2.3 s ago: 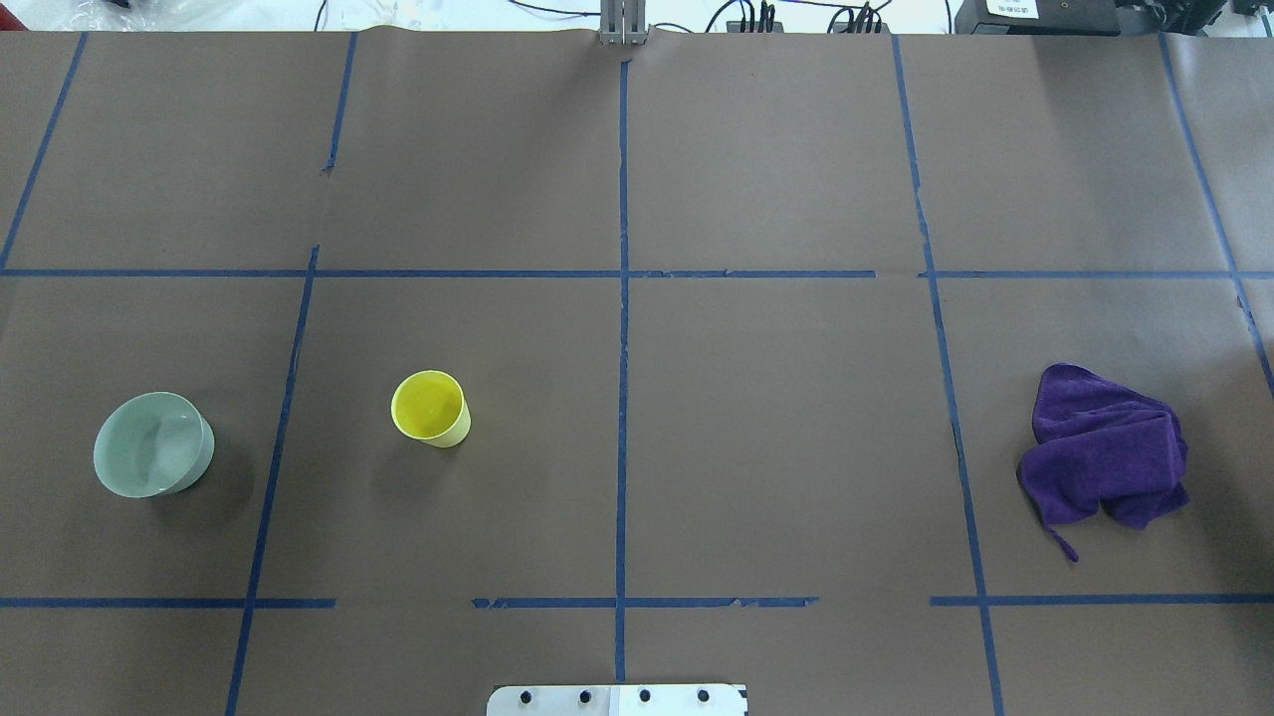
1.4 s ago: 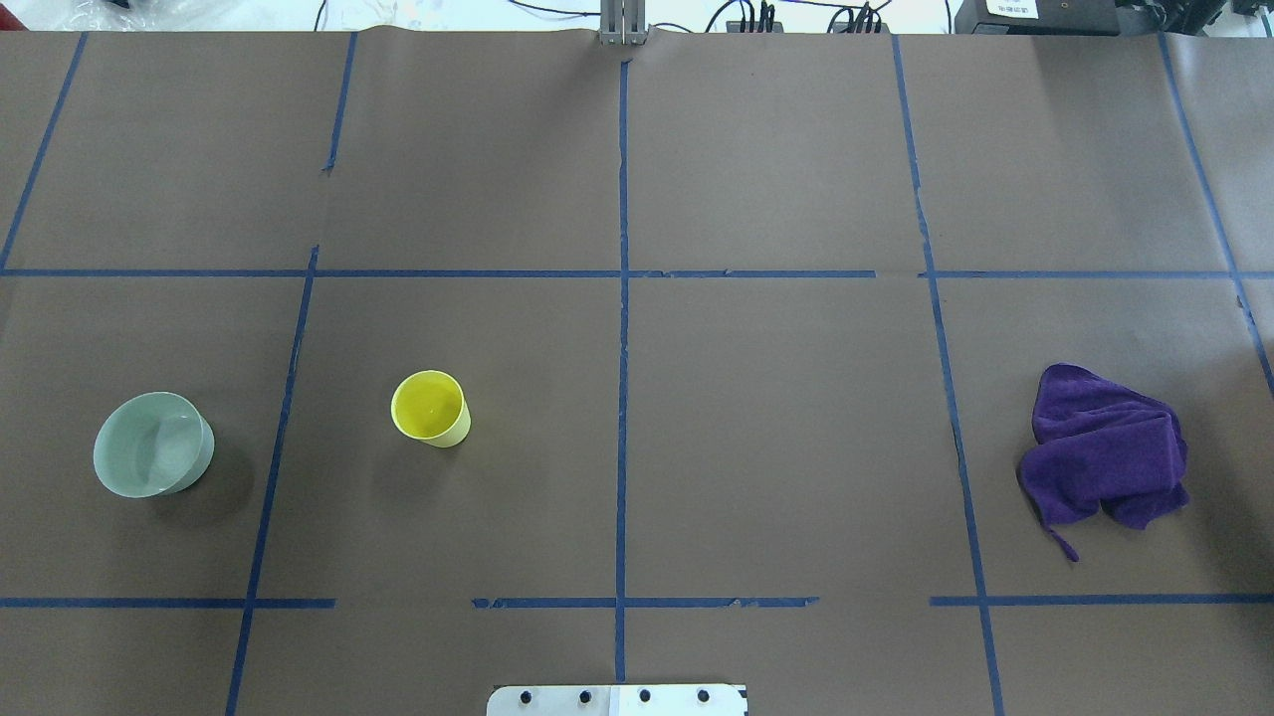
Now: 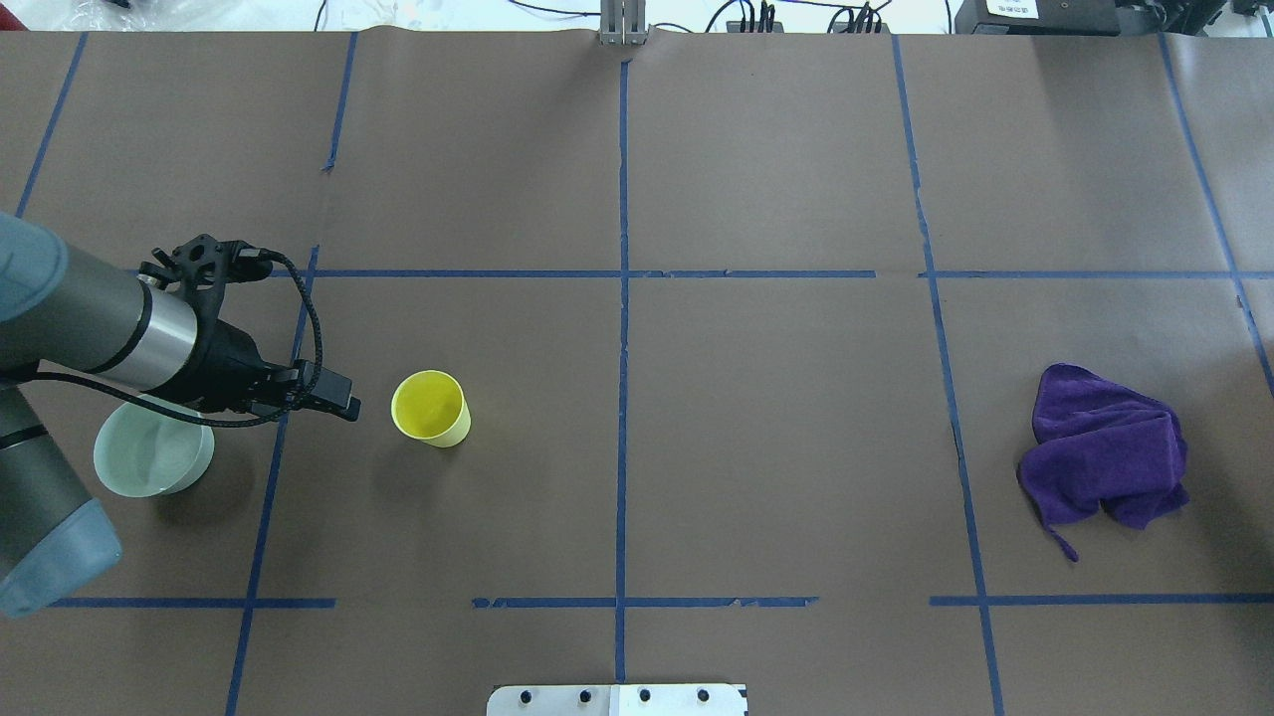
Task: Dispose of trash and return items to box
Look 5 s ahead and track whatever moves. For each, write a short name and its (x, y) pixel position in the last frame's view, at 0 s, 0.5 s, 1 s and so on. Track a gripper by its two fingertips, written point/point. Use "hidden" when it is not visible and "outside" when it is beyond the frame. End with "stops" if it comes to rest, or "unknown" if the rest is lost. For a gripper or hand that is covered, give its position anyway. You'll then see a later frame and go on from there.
yellow plastic cup: (430, 408) (430, 408) (430, 408) (430, 408) (407, 382) (299, 336) (111, 276) hidden hidden hidden hidden
robot's left gripper: (285, 411)/(354, 411) (326, 405)/(395, 405) (356, 405)/(424, 406) (382, 425)/(435, 429) (415, 423)/(417, 423) (315, 328)/(318, 328) (22, 286)/(25, 287) outside outside outside outside

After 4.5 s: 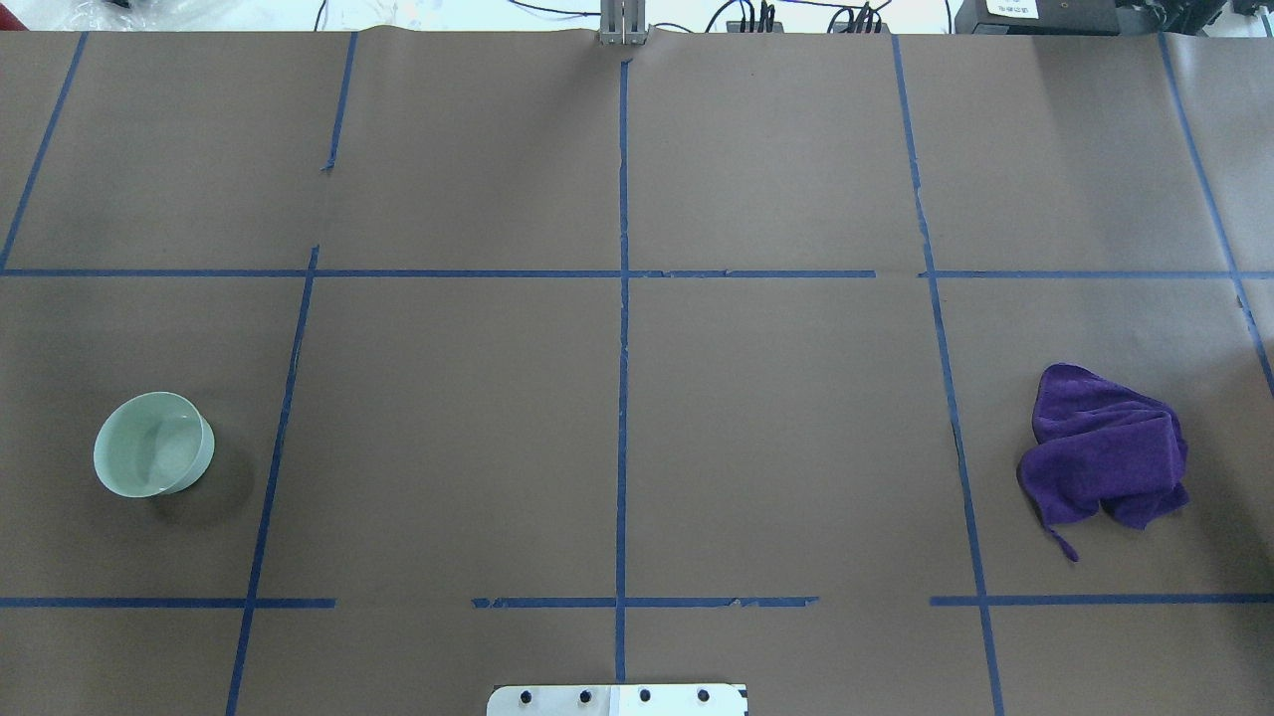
purple cloth: (1105, 450) (1105, 450) (1105, 450) (1105, 450) (1105, 450) (1105, 450) (1105, 450) (1105, 450) (1105, 450) (1111, 452) (1182, 424)
robot's right gripper: outside outside outside outside outside outside (1225, 387)/outside (1144, 437)/(1218, 439) (1094, 430)/(1162, 433) (1121, 445)/(1135, 445) (1211, 398)/(1214, 398)

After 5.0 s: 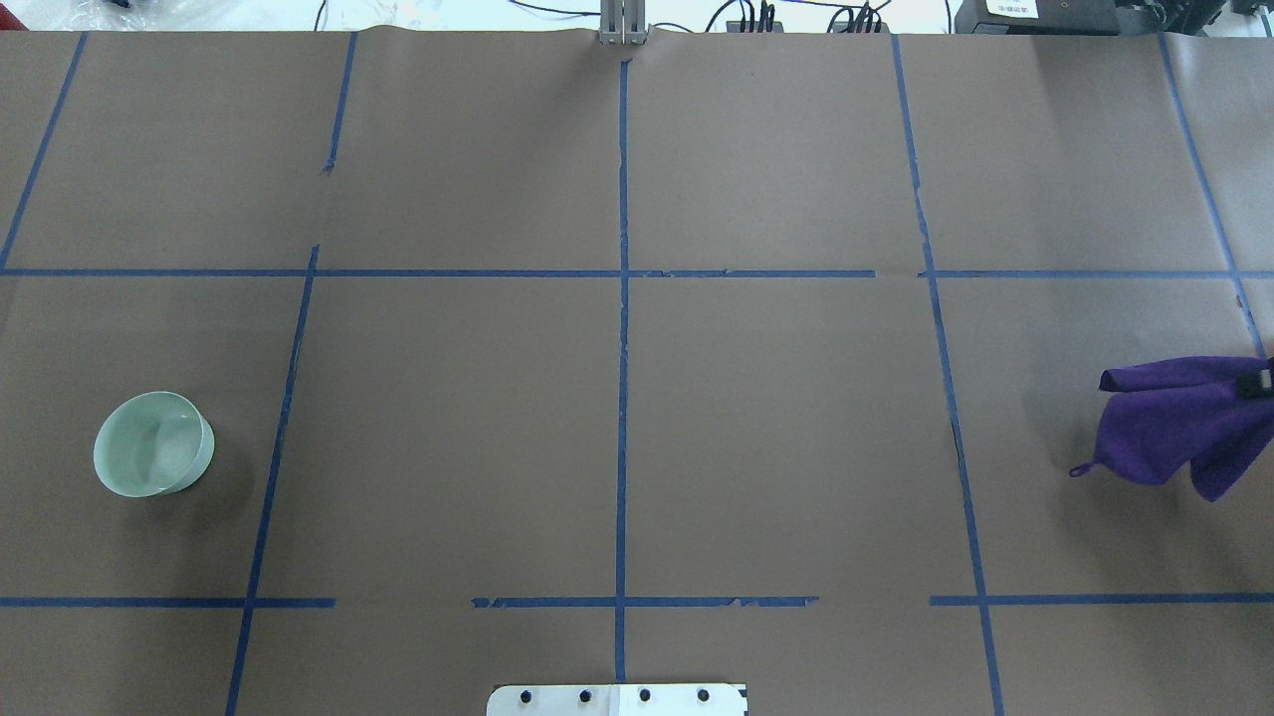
robot's left gripper: outside outside outside outside/(25, 388) outside/(58, 405) (17, 403)/(86, 413) (50, 430)/(119, 437) (79, 440)/(142, 448) (114, 448)/(140, 452) (130, 453)/(137, 454) (116, 432)/(119, 433)
robot's right gripper: (1227, 390)/(1230, 391) outside outside outside outside outside outside outside outside outside outside

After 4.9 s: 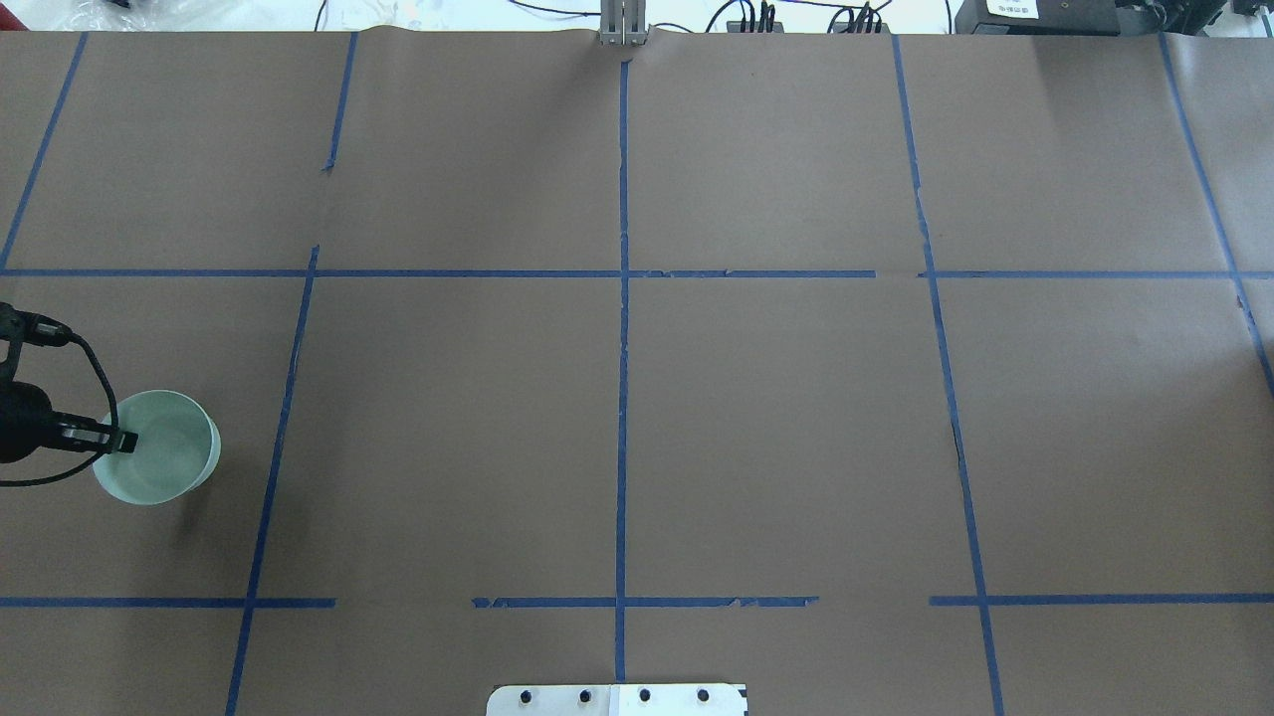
pale green bowl: (157, 447) (17, 404) hidden hidden hidden hidden hidden hidden hidden hidden hidden
robot's left gripper: (128, 439)/(131, 440) outside outside outside outside outside outside outside outside outside outside

